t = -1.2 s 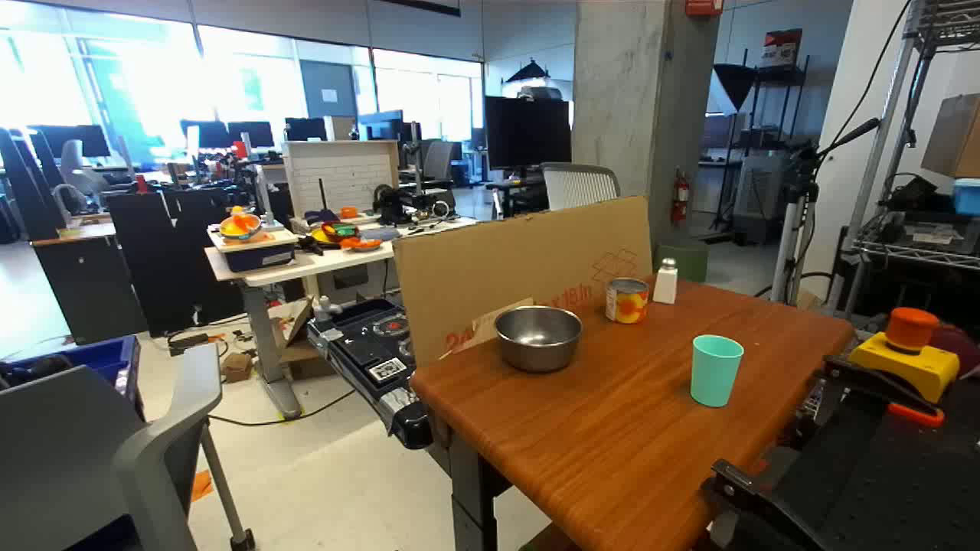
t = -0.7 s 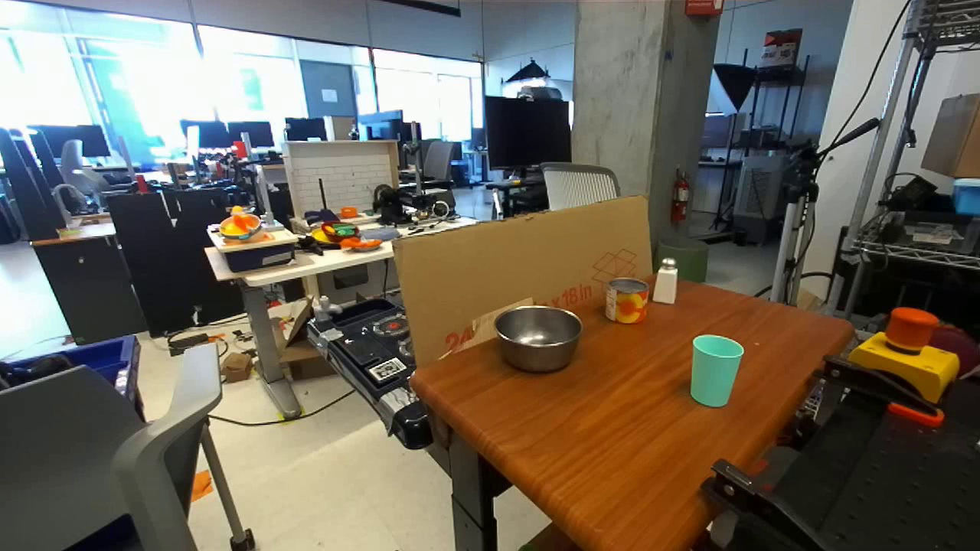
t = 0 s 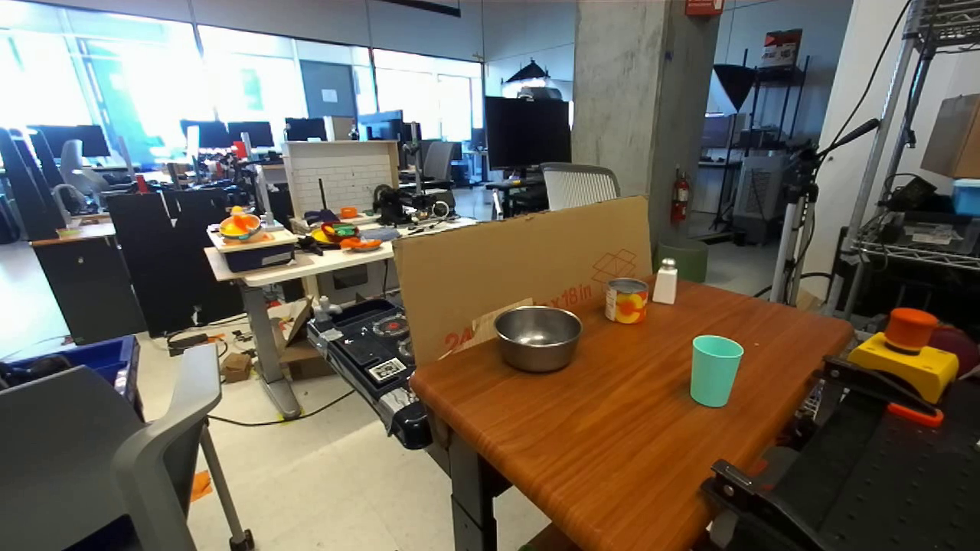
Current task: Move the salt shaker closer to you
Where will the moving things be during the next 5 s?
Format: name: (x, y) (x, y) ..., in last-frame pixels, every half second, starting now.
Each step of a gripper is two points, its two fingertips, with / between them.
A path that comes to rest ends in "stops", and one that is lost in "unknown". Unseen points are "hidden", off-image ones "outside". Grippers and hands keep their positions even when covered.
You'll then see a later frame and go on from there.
white salt shaker: (666, 282) (666, 282) (666, 282) (666, 282) (666, 282) (666, 282) (666, 282) (666, 282) (670, 274) (685, 259) (711, 253)
gripper: outside (678, 71)/(623, 79) (676, 135)/(630, 146) (677, 175)/(631, 183) (699, 210)/(652, 218) (693, 238)/(642, 241) (699, 259)/(647, 261) (695, 270)/(647, 272) (675, 277)/(657, 278) (692, 242)/(672, 245) (734, 245)/(714, 249)

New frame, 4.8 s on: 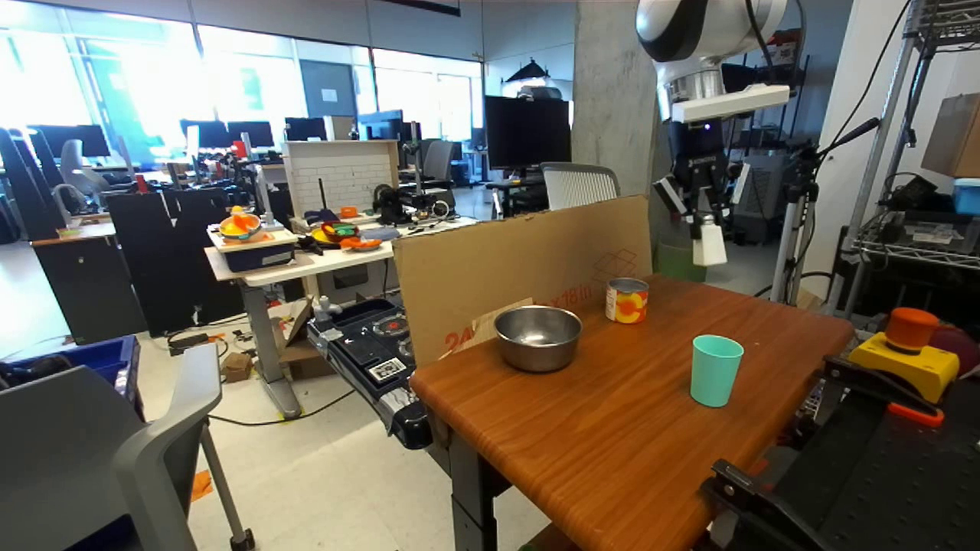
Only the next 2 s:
white salt shaker: (707, 243) (717, 266) (709, 292) (720, 310) (748, 319)
gripper: (719, 235)/(700, 239) (731, 258)/(711, 263) (718, 283)/(699, 287) (729, 300)/(711, 305) (759, 306)/(741, 313)

